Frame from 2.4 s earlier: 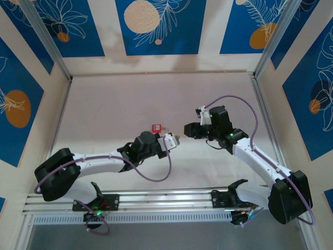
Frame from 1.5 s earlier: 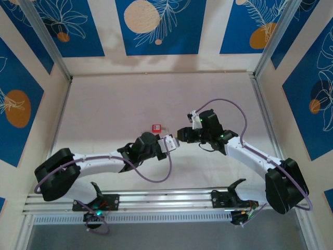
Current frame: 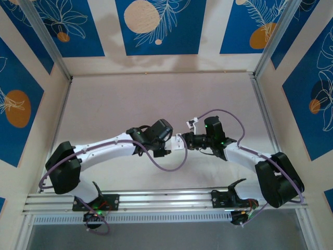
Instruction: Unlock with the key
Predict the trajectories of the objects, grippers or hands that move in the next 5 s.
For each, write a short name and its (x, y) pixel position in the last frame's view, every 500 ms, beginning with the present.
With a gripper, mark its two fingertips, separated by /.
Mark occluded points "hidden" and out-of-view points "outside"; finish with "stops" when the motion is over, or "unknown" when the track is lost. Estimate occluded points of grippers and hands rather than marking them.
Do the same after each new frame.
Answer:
brass padlock with long shackle: hidden hidden hidden hidden (171, 142) (172, 141) (176, 140) (180, 139) hidden hidden hidden
robot's left gripper: (170, 145)/(170, 148) (169, 145)/(169, 148) (169, 145)/(169, 148) (169, 144)/(169, 147) (169, 142)/(169, 145) (169, 141)/(169, 144) (176, 142)/(176, 145) (174, 143)/(174, 146) (175, 146)/(175, 149) stops
robot's right gripper: (174, 141)/(176, 142) (173, 143)/(174, 144) (173, 145)/(174, 145) (173, 145)/(173, 145) (172, 144)/(172, 144) (172, 142)/(173, 143) (182, 138)/(185, 140) (186, 137)/(190, 139) (180, 144)/(183, 145) (176, 145)/(179, 147) (174, 146)/(177, 147)

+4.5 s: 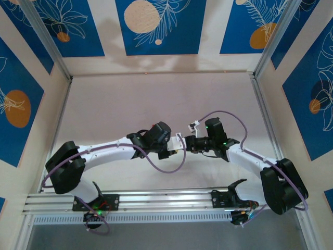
brass padlock with long shackle: hidden hidden hidden hidden hidden (172, 143) (175, 137) (176, 133) (176, 131) (177, 134) (173, 139)
robot's left gripper: (175, 145)/(176, 149) (174, 146)/(175, 149) (174, 145)/(174, 149) (174, 139)/(176, 151) (167, 132)/(173, 152) (153, 118)/(163, 138) (155, 107)/(168, 125) (152, 113)/(168, 126) (160, 126)/(172, 136) (157, 132)/(166, 141) (152, 131)/(161, 140)
robot's right gripper: (176, 145)/(179, 147) (174, 146)/(177, 147) (174, 146)/(175, 146) (175, 145)/(176, 146) (176, 145)/(177, 145) (177, 141)/(178, 141) (182, 136)/(182, 136) (185, 131)/(185, 131) (183, 130)/(184, 130) (183, 132)/(184, 132) (178, 138)/(179, 138)

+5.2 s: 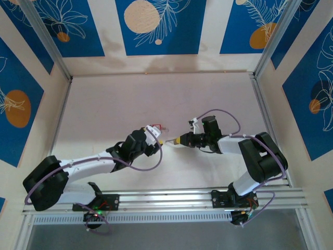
robot's left gripper: (150, 131)/(160, 141) (149, 132)/(159, 141) (147, 133)/(158, 143) (142, 130)/(157, 142) (140, 131)/(156, 142) (139, 129)/(155, 141) (133, 120)/(151, 129) (131, 125)/(149, 137) (127, 125)/(145, 137) (104, 120)/(123, 124) (99, 122)/(117, 123)
robot's right gripper: (178, 140)/(178, 141) (178, 144)/(178, 144) (177, 140)/(178, 141) (179, 136)/(181, 137) (180, 134)/(184, 136) (183, 128)/(188, 130) (178, 119)/(191, 120) (181, 125)/(197, 118) (186, 127)/(203, 120) (191, 123)/(208, 117) (197, 123)/(214, 118)

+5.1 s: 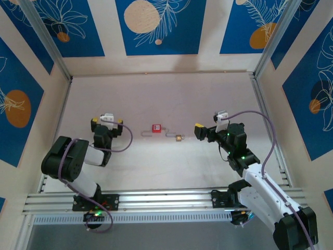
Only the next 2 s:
robot's right gripper: (197, 124)/(215, 119) (197, 127)/(213, 118) (203, 124)/(218, 118) (208, 116)/(224, 113) (209, 117)/(225, 115)

